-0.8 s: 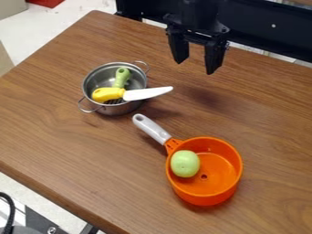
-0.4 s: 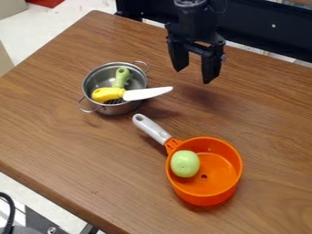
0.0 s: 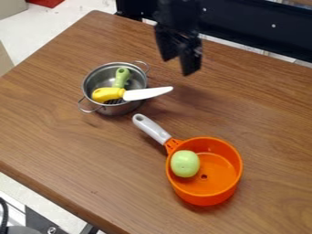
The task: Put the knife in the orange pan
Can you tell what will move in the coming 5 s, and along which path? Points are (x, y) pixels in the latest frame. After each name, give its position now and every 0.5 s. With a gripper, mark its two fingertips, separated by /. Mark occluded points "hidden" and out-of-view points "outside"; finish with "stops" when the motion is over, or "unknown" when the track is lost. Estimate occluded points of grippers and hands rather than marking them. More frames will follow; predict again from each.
black robot gripper: (167, 60)/(189, 75) (136, 45)/(147, 60) (127, 54)/(123, 75) (118, 64)/(98, 91) (123, 68)/(98, 92) (130, 71)/(104, 92) (136, 78)/(108, 96) (134, 84)/(108, 99) (133, 89)/(108, 103) (128, 92)/(112, 102) (124, 91)/(116, 100)

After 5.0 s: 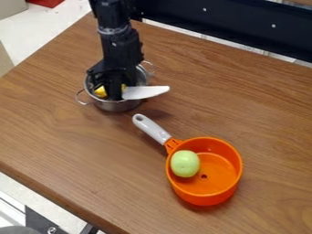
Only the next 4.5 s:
toy knife with yellow handle: (130, 92) (131, 73) (131, 54) (162, 73) (210, 126) (220, 187) (219, 194) stops
light green toy pear: (185, 164) (185, 164) (185, 164) (185, 164) (185, 164) (208, 158) (212, 165) stops
black robot gripper: (124, 91)/(116, 100) (126, 74)/(117, 82) (127, 58)/(117, 65) (155, 75)/(144, 84) (200, 125)/(189, 137) (209, 151)/(201, 165) (214, 151)/(209, 165) (213, 153)/(204, 173) (213, 148)/(202, 179) (188, 73)/(193, 96)

